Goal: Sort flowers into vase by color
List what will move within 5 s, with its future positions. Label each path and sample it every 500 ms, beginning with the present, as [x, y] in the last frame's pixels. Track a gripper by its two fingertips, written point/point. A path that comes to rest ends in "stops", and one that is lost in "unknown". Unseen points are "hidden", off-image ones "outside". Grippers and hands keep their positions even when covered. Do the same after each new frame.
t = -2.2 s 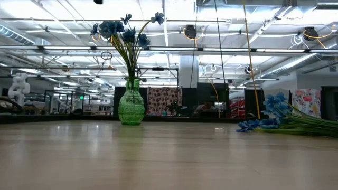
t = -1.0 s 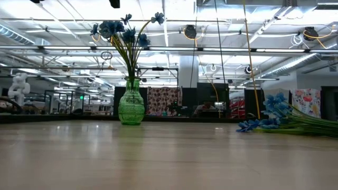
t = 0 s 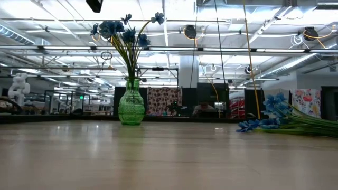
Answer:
blue flower bunch: hidden hidden hidden hidden hidden hidden [165, 14] [156, 20] [152, 20] [147, 31] [146, 35]
robot's left gripper: outside outside outside outside [99, 10]/outside outside [94, 4]/outside [95, 4]/outside [96, 2]/outside [99, 2]/outside outside
robot's right gripper: outside outside outside outside outside outside [161, 23]/[161, 23] [152, 28]/[152, 28] [148, 27]/[148, 27] [142, 36]/[143, 36] [142, 39]/[142, 39]

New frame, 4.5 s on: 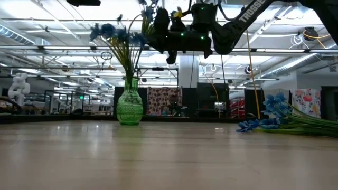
blue flower bunch: [147, 31] [146, 35] [145, 38] [144, 42] [143, 47] [143, 51] [143, 54] stops
robot's left gripper: [99, 2]/outside outside outside outside [100, 3]/[95, 0] [101, 1]/outside [100, 5]/[95, 1] [100, 5]/[95, 2] [99, 6]/[95, 3] [99, 7]/[95, 2] [98, 5]/outside
robot's right gripper: [142, 36]/[143, 36] [142, 39]/[142, 39] [141, 46]/[141, 46] [139, 45]/[142, 49] [137, 41]/[142, 50] [139, 39]/[145, 47] [140, 30]/[147, 41] [147, 12]/[153, 23] [196, 18]/[205, 25] [221, 49]/[233, 52] [258, 89]/[276, 84]

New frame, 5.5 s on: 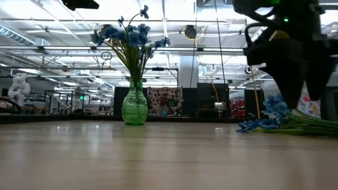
blue flower bunch: [292, 121] [292, 121] [291, 121] [283, 120] [241, 84] [191, 23] [185, 5] [170, 8] [163, 12] [156, 16] [151, 20]
robot's left gripper: [98, 5]/outside [98, 6]/outside [98, 6]/outside [98, 6]/outside [99, 2]/outside outside [130, 15]/[122, 14] [133, 30]/[133, 33] [133, 26]/[135, 30] stops
robot's right gripper: [292, 108]/[314, 101] [306, 138]/[331, 131] [309, 147]/[330, 141] [314, 145]/[318, 144] [244, 97]/[244, 97] [182, 17]/[182, 17] [174, 6]/[174, 6] [167, 12]/[167, 12] [157, 14]/[157, 14] [152, 15]/[152, 15] [150, 19]/[150, 19]

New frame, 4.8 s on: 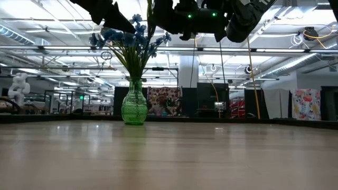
green glass vase: [135, 102] [136, 102] [142, 102] [145, 103] [145, 103] [145, 103] [145, 103] [146, 103] [149, 103] [149, 103] [154, 103]
blue flower bunch: [124, 53] [125, 53] [131, 53] [134, 53] [134, 53] [134, 53] [134, 53] [136, 53] [140, 53] [140, 53] [146, 53]
blue flower bunch: [143, 56] [144, 55] [147, 55] [151, 55] [151, 55] [151, 55] [151, 55] [152, 55] [154, 55] [155, 55] [161, 55]
blue flower bunch: [152, 19] [150, 23] [148, 32] [147, 39] [148, 44] [149, 48] [149, 48] [149, 48] [152, 51] [156, 52] [166, 47]
robot's left gripper: [133, 26]/[134, 29] [133, 25]/[135, 28] [131, 16]/[133, 18] [121, 8]/[123, 9] [123, 15]/[125, 16] [123, 15]/[125, 16] [123, 16]/[124, 18] [121, 19]/[123, 20] [122, 18]/[123, 19] [120, 18]/[122, 19] outside
robot's right gripper: [151, 18]/[151, 18] [149, 23]/[149, 23] [149, 35]/[149, 35] [148, 43]/[149, 43] [147, 51]/[150, 53] [148, 60]/[152, 62] [148, 57]/[154, 59] [152, 62]/[153, 62] [150, 60]/[156, 62] [165, 53]/[173, 58] [172, 44]/[179, 51]

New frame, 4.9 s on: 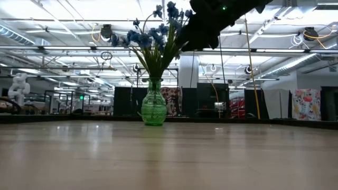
robot's left gripper: outside outside outside outside [81, 4]/[80, 3] [71, 21]/[70, 20] [72, 20]/[72, 19] [64, 23]/[64, 22] [67, 28]/[67, 28] [77, 34]/[77, 34] [78, 35]/[78, 35]
robot's right gripper: [175, 42]/[182, 49] [176, 57]/[184, 66] [190, 53]/[195, 62] [208, 29]/[208, 36] [211, 44]/[211, 44] [229, 32]/[229, 32] [249, 39]/[249, 39] [257, 35]/[257, 35] [259, 47]/[259, 47] [268, 40]/[268, 40] [277, 29]/[277, 29]

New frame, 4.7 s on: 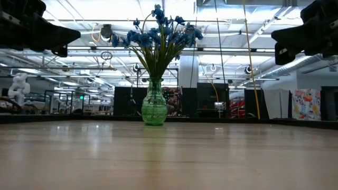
robot's left gripper: [78, 35]/[78, 34] [78, 35]/[78, 35] [82, 37]/[82, 37] [88, 41]/[88, 41] [89, 58]/[89, 58] [86, 46]/[86, 46] [87, 51]/[87, 51] [87, 47]/[87, 47] stops
robot's right gripper: [272, 34]/[272, 34] [269, 41]/[269, 41] [269, 49]/[269, 49] [269, 52]/[269, 52] stops

